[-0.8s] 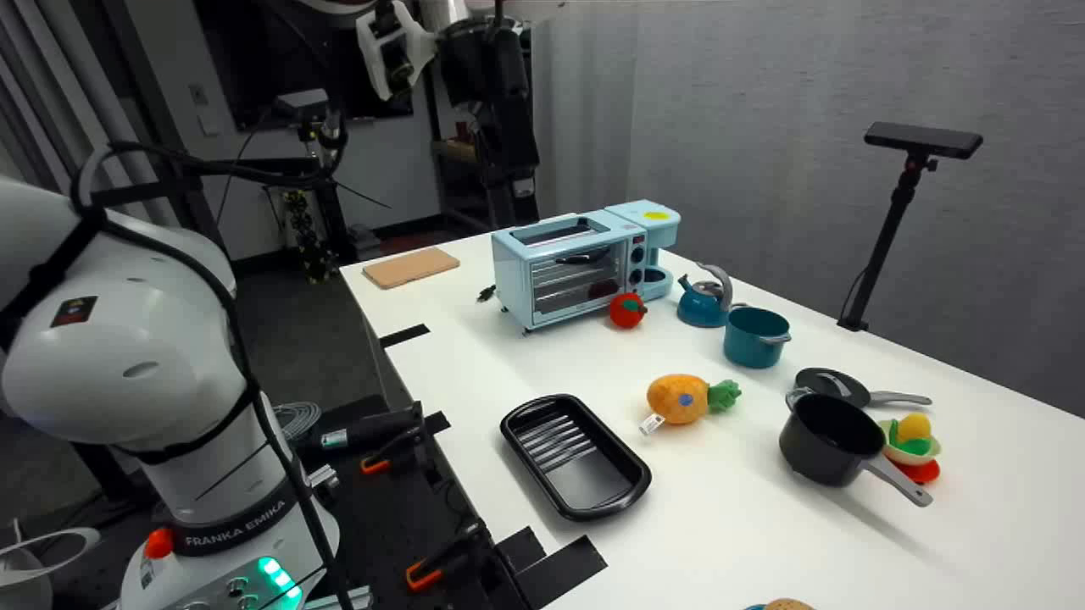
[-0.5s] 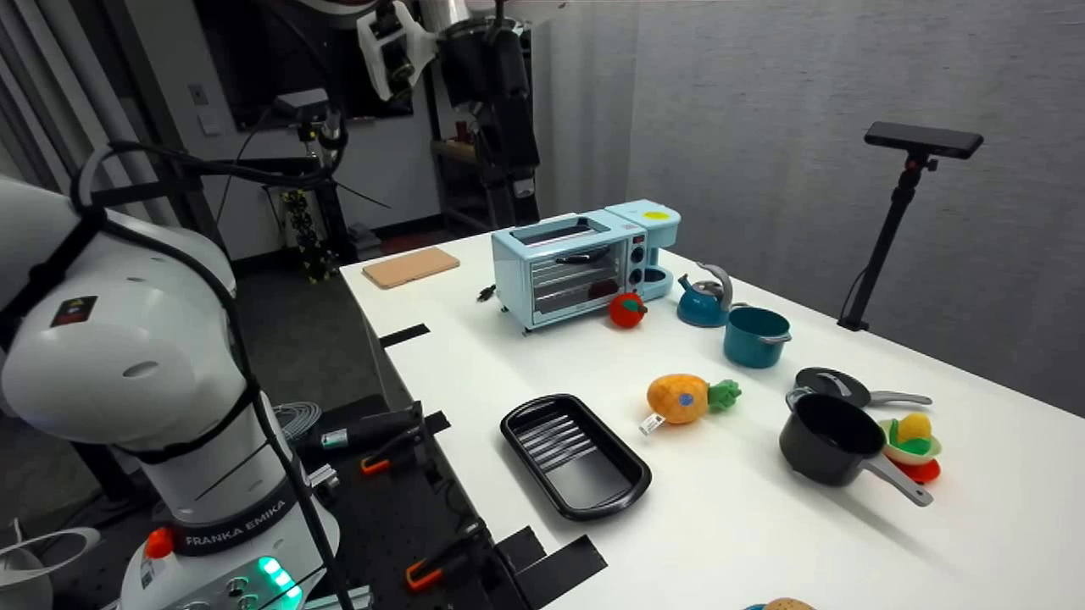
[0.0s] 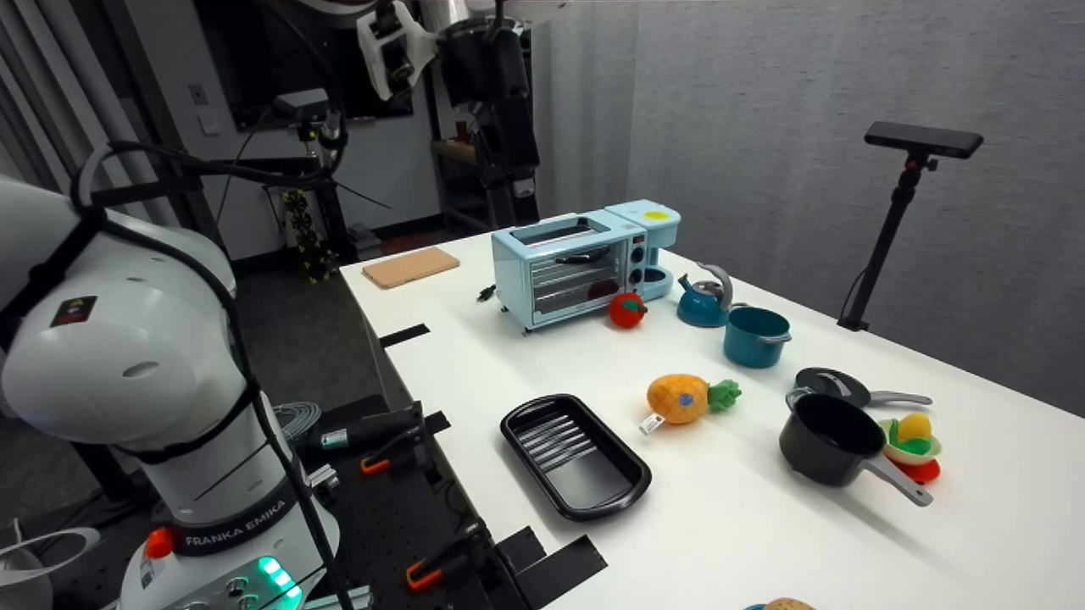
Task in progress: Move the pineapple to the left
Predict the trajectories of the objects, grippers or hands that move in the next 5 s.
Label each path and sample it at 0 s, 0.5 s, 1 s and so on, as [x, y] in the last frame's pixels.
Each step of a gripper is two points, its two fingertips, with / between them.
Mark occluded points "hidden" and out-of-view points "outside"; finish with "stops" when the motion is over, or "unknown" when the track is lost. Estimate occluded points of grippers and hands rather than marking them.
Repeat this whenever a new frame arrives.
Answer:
gripper: [531, 221]/[511, 223] [531, 221]/[511, 223] [531, 221]/[511, 223] [531, 221]/[511, 223] [533, 225]/[513, 226] [563, 238]/[542, 233] [600, 273]/[579, 262] [623, 302]/[601, 288] [627, 301]/[605, 287] [627, 300]/[605, 287] [646, 311]/[622, 295]

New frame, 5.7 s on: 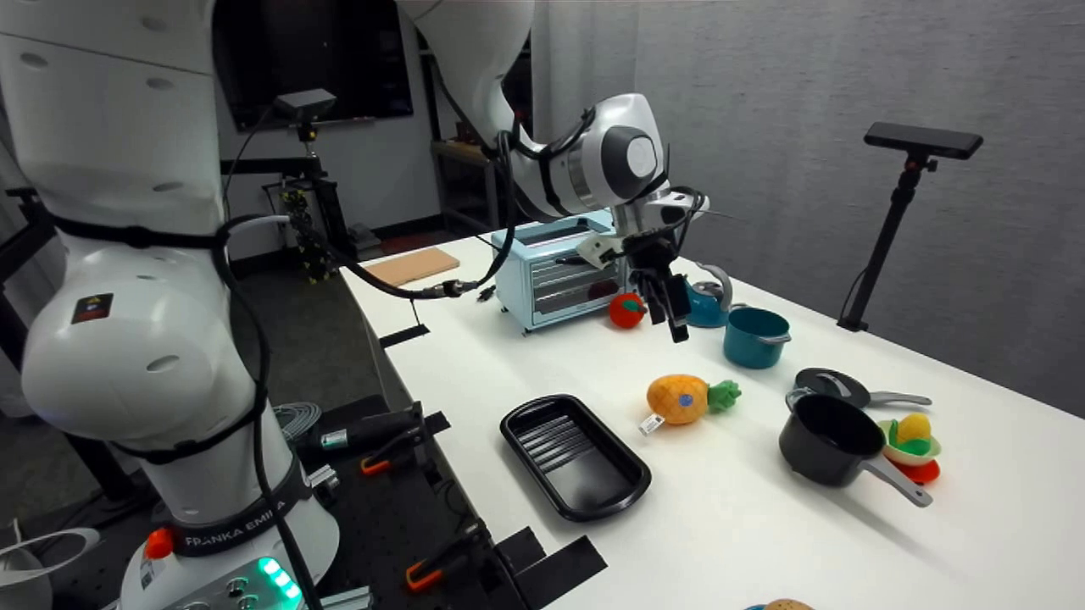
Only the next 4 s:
plush pineapple toy: [690, 398] [690, 398] [689, 398] [668, 349] [628, 296] [600, 304] [600, 323] stops
gripper: [682, 338]/[661, 322] [699, 374]/[678, 358] [689, 398]/[675, 383] [668, 347]/[663, 342] [625, 287]/[621, 283] [601, 304]/[595, 301] [610, 322]/[603, 321] [613, 324]/[593, 323] [633, 310]/[588, 310]

